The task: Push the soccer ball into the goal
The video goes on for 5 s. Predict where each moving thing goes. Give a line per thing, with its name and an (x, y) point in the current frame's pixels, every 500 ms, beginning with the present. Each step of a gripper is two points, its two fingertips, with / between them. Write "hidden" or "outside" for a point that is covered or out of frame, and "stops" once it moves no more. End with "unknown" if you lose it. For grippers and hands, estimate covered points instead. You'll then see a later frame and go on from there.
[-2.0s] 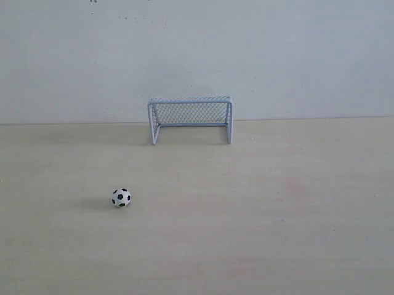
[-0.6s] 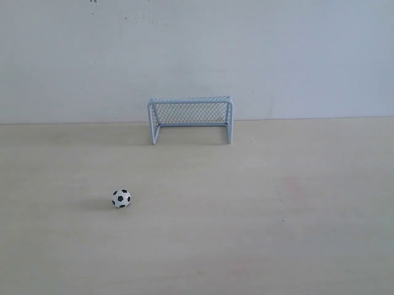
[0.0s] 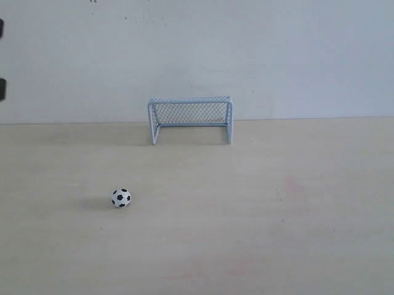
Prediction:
small black and white soccer ball: (121, 198) (121, 198) (121, 198) (121, 198) (121, 198) (121, 198) (121, 198) (121, 198) (132, 186) (184, 137) (218, 140)
robot's left gripper: outside outside outside outside (32, 166)/(31, 169) (73, 211)/(72, 214) (93, 209)/(91, 212) (105, 211)/(103, 213) (104, 218)/(103, 220) (117, 37)/(118, 39) (61, 52)/(63, 54)

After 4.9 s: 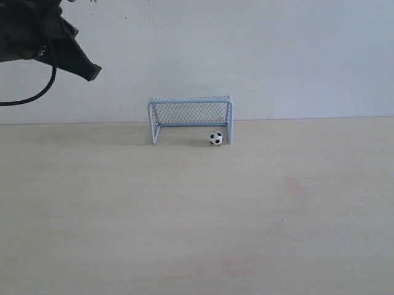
small black and white soccer ball: (216, 138) (224, 145) (223, 153) (214, 161) (201, 170) (186, 183) (165, 206) (141, 235) (116, 264) hidden hidden
robot's left gripper: (67, 31)/(69, 33) (71, 109)/(74, 109) (28, 293)/outside outside outside outside outside outside outside outside outside

